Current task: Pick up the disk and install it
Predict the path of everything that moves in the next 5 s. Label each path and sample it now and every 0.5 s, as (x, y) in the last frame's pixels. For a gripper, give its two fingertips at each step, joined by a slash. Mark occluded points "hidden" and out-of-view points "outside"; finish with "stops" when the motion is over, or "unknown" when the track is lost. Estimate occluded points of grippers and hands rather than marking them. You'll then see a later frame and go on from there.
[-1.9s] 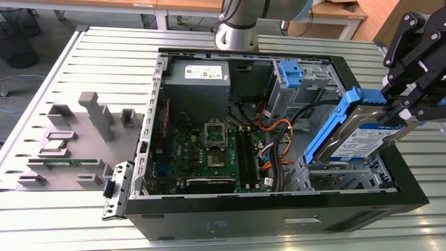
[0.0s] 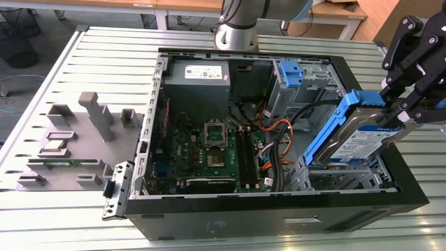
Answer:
hard disk in blue caddy: (360, 132) (360, 132) (360, 132) (360, 132) (360, 132) (359, 133) (359, 134) (358, 135) (356, 137) (355, 139) (353, 142)
gripper: (377, 106)/(385, 122) (377, 106)/(386, 122) (377, 106)/(386, 122) (377, 107)/(385, 123) (377, 107)/(385, 123) (378, 107)/(386, 123) (377, 108)/(385, 124) (375, 111)/(383, 126) (373, 113)/(381, 129) (370, 117)/(378, 132) (367, 121)/(374, 136)

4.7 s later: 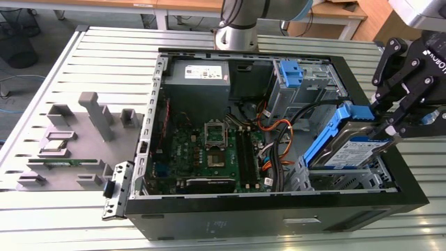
hard disk in blue caddy: (354, 140) (352, 143) (349, 146) (347, 148) (344, 151) (342, 154) (339, 156) (333, 163) (323, 174) stops
gripper: (369, 118)/(376, 134) (365, 123)/(372, 138) (362, 127)/(369, 142) (359, 130)/(365, 145) (356, 134)/(362, 149) (353, 138)/(359, 152) (350, 141)/(355, 156) (349, 143)/(354, 157) (348, 141)/(355, 158) (347, 139)/(356, 161) (346, 141)/(354, 163)

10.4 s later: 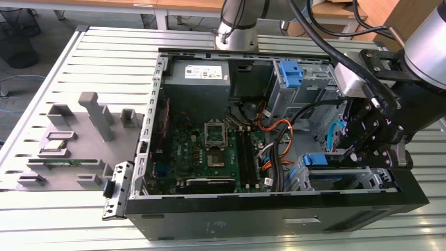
gripper: (344, 147)/(348, 160) (344, 147)/(348, 160) (344, 148)/(348, 160) (344, 148)/(348, 160) (344, 148)/(348, 161) (344, 147)/(349, 159) (345, 146)/(349, 158) (345, 146)/(349, 158) (345, 145)/(349, 157) (343, 141)/(347, 153) (341, 137)/(345, 149)

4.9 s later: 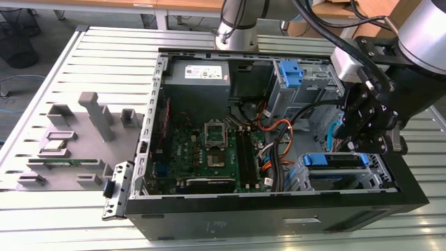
gripper: (341, 137)/(345, 149) (340, 136)/(344, 148) (342, 133)/(346, 145) (343, 130)/(347, 142) (341, 126)/(344, 138) (339, 122)/(343, 134) (341, 121)/(345, 132) (347, 121)/(351, 132) (349, 122)/(353, 133) stops

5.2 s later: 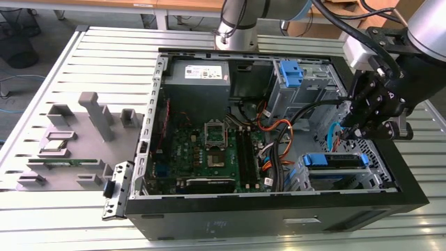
gripper: (348, 125)/(352, 136) (348, 126)/(352, 137) (348, 126)/(352, 137) (348, 126)/(352, 137) (349, 129)/(350, 133) (349, 130)/(350, 133) (348, 131)/(349, 134) (347, 134)/(348, 137) (349, 137)/(350, 141) (348, 141)/(349, 144) (349, 143)/(350, 147)

